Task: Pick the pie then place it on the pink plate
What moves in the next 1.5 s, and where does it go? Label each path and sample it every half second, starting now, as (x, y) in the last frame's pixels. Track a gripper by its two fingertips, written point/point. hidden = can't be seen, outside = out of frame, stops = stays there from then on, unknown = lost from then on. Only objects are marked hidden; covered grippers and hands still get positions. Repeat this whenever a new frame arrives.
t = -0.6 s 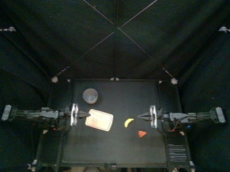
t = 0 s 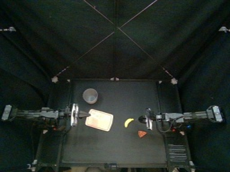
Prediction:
right gripper: (138, 120)/(138, 119) (141, 129)/(140, 126) (148, 135)/(147, 129) (144, 139)/(143, 130)

